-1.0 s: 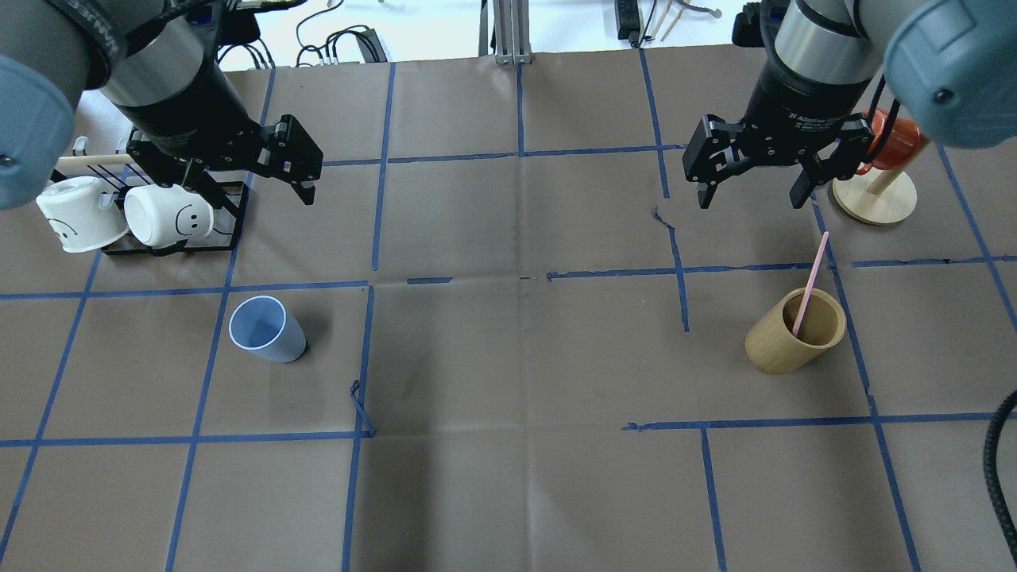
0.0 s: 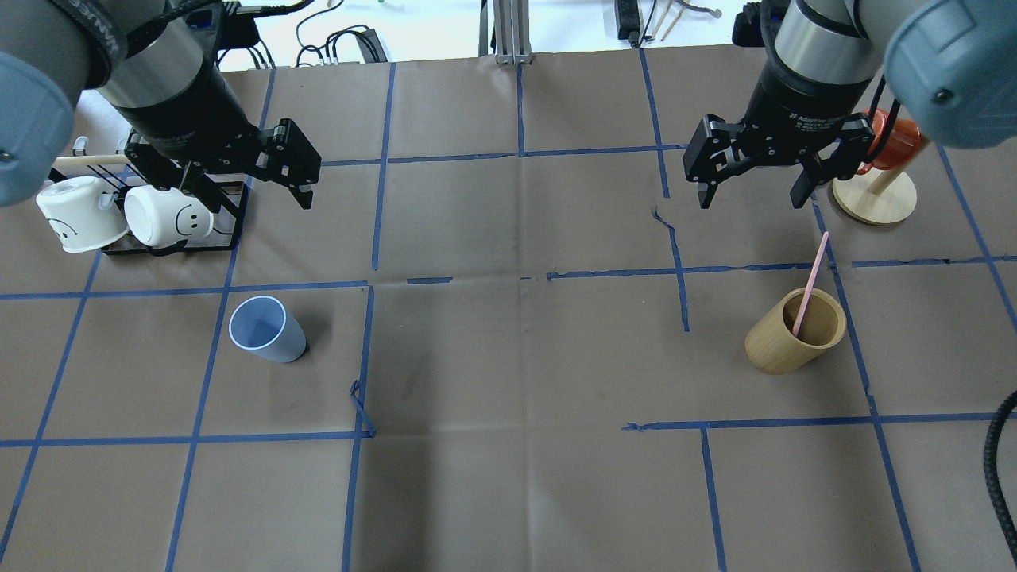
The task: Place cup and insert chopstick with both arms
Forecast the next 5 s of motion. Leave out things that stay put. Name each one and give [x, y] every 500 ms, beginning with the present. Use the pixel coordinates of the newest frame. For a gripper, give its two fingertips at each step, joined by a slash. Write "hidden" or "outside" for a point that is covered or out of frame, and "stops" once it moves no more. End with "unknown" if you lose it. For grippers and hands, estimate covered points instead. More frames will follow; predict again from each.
light blue cup: [267, 329] [267, 329] [267, 329] [267, 329] [267, 329] [263, 329] [297, 303] [361, 278] [426, 270] [492, 263] [510, 261]
robot's left gripper: [224, 207]/[307, 203] [215, 228]/[294, 223] [206, 280]/[273, 277] [239, 324]/[299, 321] [261, 331]/[305, 328] [282, 329]/[289, 329] [308, 304]/[311, 304] [410, 256]/[413, 255] [511, 252]/[514, 252] [517, 262]/[541, 256] [488, 224]/[549, 208]
robot's right gripper: [707, 202]/[792, 203] [708, 202]/[793, 203] [719, 201]/[803, 199] [795, 204]/[876, 202] [820, 233]/[896, 230] [814, 244]/[889, 242] [811, 243]/[886, 241] [794, 254]/[865, 251] [783, 270]/[851, 267] [794, 262]/[836, 260] [809, 251]/[814, 251]

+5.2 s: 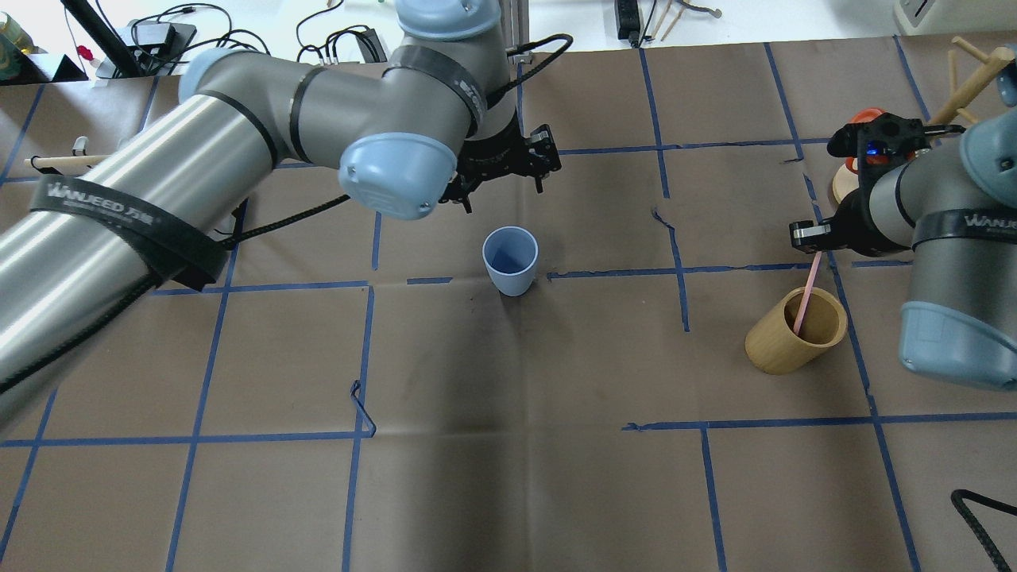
pink chopstick: [809, 291] [817, 275] [859, 223] [775, 204] [631, 178] [513, 163] [514, 188] [514, 203] [507, 219] stops
robot's left gripper: [471, 207]/[534, 188] [365, 156]/[439, 137] [273, 189]/[353, 181] [232, 215]/[316, 210] stops
robot's right gripper: [811, 246]/[816, 246] [831, 201]/[836, 200] [864, 127]/[870, 127] [722, 81]/[728, 82] [571, 68]/[576, 68] [519, 96]/[523, 96] [520, 130]/[524, 130] [512, 142]/[531, 144] [525, 115]/[593, 117] [659, 121]/[740, 120] [698, 154]/[783, 153]

